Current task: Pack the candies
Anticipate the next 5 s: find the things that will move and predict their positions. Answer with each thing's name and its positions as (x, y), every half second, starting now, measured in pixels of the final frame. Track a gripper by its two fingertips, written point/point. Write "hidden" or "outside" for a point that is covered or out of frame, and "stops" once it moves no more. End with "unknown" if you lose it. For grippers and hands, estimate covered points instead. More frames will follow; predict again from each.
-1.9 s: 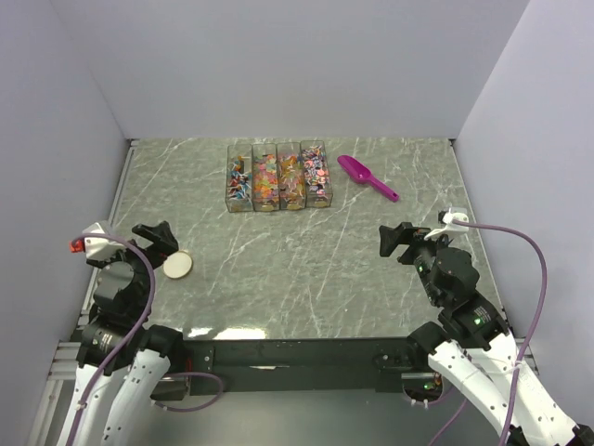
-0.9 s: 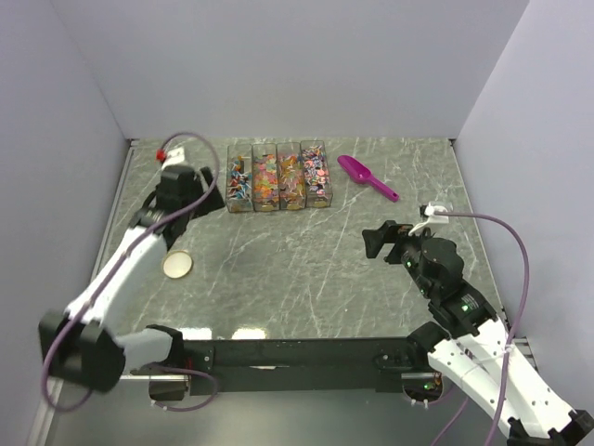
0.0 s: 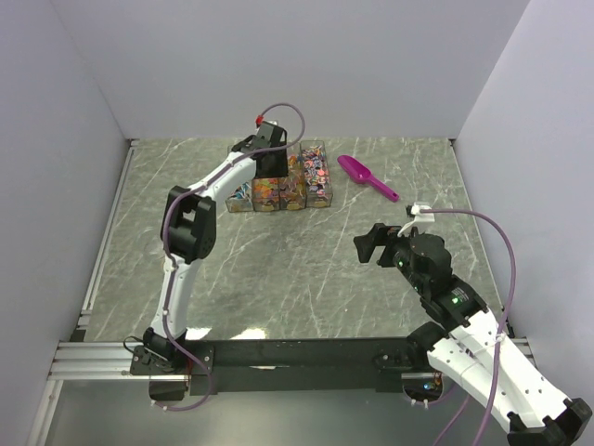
clear four-compartment candy box: (278, 177) (275, 185) (294, 234) (302, 250) (303, 256) (303, 261) stops
small clear jar: (148, 238) (148, 238) (148, 238) (148, 238) (148, 238) (148, 238) (148, 238) (151, 239) (180, 231) (238, 217) (241, 216)
robot's left gripper: (266, 177)/(283, 175) (277, 184)/(277, 184) (289, 238)/(289, 238) (301, 253)/(301, 253) (296, 261)/(297, 262) (281, 234)/(300, 250) (175, 224)/(197, 214) (155, 237)/(168, 229) (183, 218)/(183, 218) (251, 210)/(251, 210) (244, 213)/(256, 214)
robot's right gripper: (356, 237)/(385, 237) (355, 238)/(384, 238) (361, 238)/(389, 237) (365, 240)/(394, 240) (366, 241)/(395, 241) (364, 242)/(393, 241) (354, 249)/(381, 245) (351, 252)/(377, 247) (351, 254)/(377, 248) (351, 254)/(378, 249) (351, 236)/(380, 234)

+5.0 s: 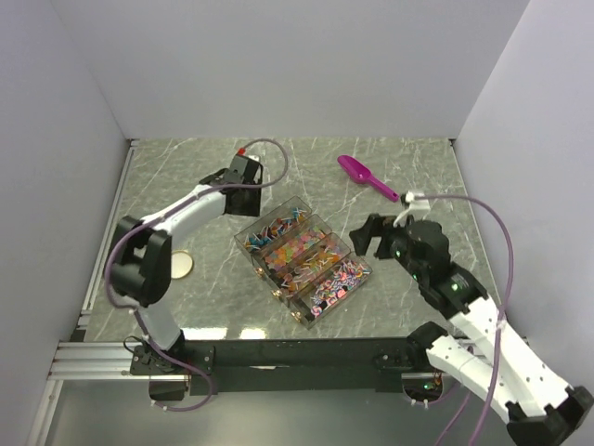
magenta plastic scoop: (366, 177) (366, 177) (366, 177) (366, 177) (363, 178) (364, 174) (355, 185) (334, 214) (329, 216) (323, 215) (321, 218)
robot's left gripper: (243, 212)/(255, 213) (210, 211)/(242, 212) (196, 216)/(229, 215) (196, 218)/(229, 217) (196, 220)/(229, 219) (200, 219)/(233, 219) (259, 220)/(290, 224) (305, 238)/(336, 248) (312, 252)/(335, 259) (316, 253)/(325, 255) (306, 250)/(315, 253)
robot's right gripper: (351, 231)/(381, 231) (359, 174)/(391, 178) (362, 170)/(382, 168) (364, 174)/(378, 172) (361, 174)/(365, 173) (367, 174)/(367, 174) (358, 191)/(358, 191) (342, 227)/(342, 227) (334, 228)/(334, 228) (327, 222)/(337, 233) (343, 205)/(364, 223)

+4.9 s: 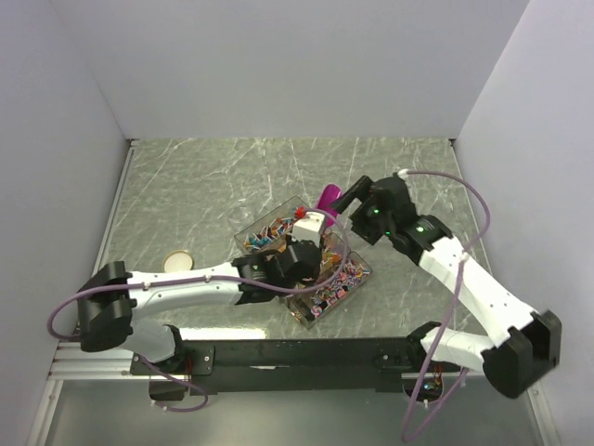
magenta plastic scoop: (321, 215) (322, 227) (323, 234) (326, 234) (329, 236) (328, 240) (326, 242) (322, 245) (317, 250) (314, 253) (310, 277)
robot's left gripper: (311, 251)/(320, 254) (303, 251)/(310, 256) (303, 259)/(309, 264) (297, 243)/(316, 262) (302, 242)/(322, 264) (306, 243)/(318, 257) (305, 247)/(316, 261) (304, 252)/(310, 261) (300, 258)/(306, 265) (297, 261)/(302, 267) (293, 279)/(298, 285)
robot's right gripper: (332, 205)/(353, 226) (342, 211)/(360, 218) (342, 215)/(346, 215) (346, 217)/(346, 217) (353, 227)/(353, 227) (351, 231)/(351, 231) (348, 232)/(348, 232) (345, 236)/(345, 236) (342, 243)/(342, 243) (340, 243)/(346, 251) (359, 246)/(373, 252)

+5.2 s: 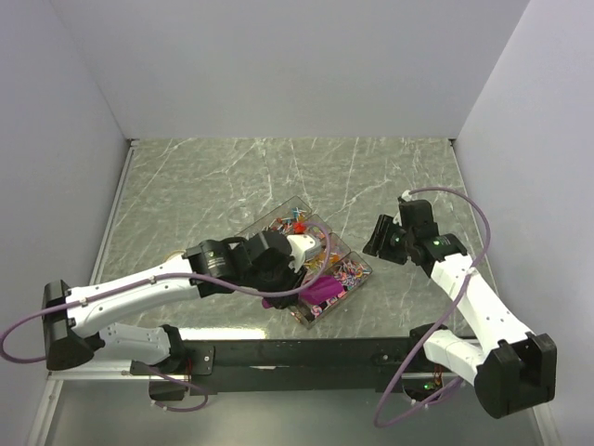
robot's right gripper: (364, 250)/(379, 254) (362, 255)/(373, 257) (358, 260)/(369, 261) (357, 263)/(360, 263) stops

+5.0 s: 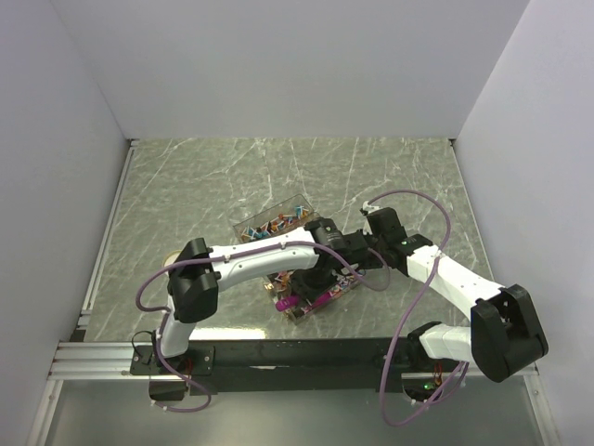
magenta plastic scoop: (308, 298) (309, 299) (311, 296) (313, 295) (311, 295) (308, 295) (296, 295) (297, 295) (305, 293) stops
robot's left gripper: (293, 300)/(298, 307) (295, 303)/(300, 309) (300, 297)/(306, 303) (303, 294)/(309, 300) (298, 295)/(304, 301) (293, 295)/(299, 302) (279, 296)/(285, 303) (276, 299)/(282, 306) (294, 291)/(299, 298) (298, 291)/(303, 298) (291, 297)/(296, 304)

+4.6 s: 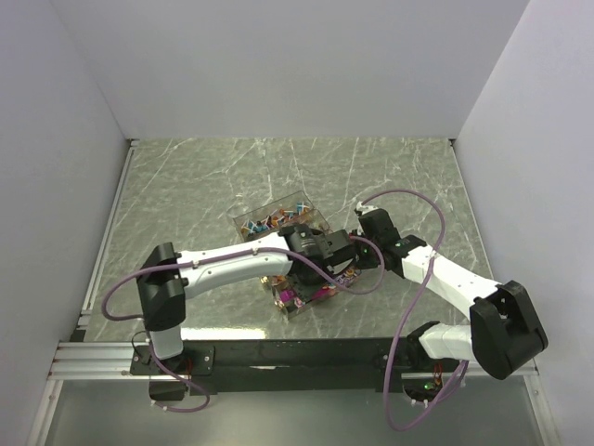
magenta plastic scoop: (311, 291) (308, 293) (305, 295) (304, 295) (299, 297) (302, 294) stops
robot's left gripper: (298, 291)/(303, 298) (290, 298)/(295, 305) (291, 298)/(297, 305) (290, 299)/(296, 306) (285, 302)/(291, 308) (287, 301)/(292, 307) (293, 296)/(298, 303) (291, 299)/(295, 306) (294, 296)/(298, 303) (300, 292)/(305, 299) (296, 297)/(301, 304)

